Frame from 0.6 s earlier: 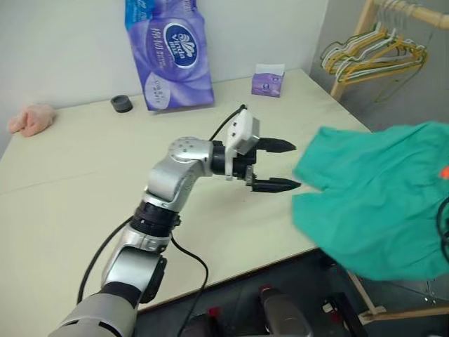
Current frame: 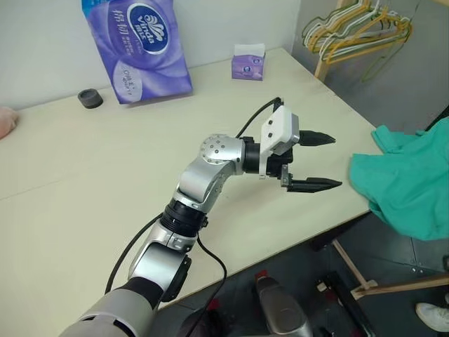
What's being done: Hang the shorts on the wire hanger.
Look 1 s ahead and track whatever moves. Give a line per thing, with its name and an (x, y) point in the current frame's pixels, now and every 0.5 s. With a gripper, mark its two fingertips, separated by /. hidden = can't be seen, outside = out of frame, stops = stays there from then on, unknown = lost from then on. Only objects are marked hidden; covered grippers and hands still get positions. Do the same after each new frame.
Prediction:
black two-finger gripper: (335, 140)/(342, 183) (374, 124)/(382, 168) (378, 123)/(386, 166)

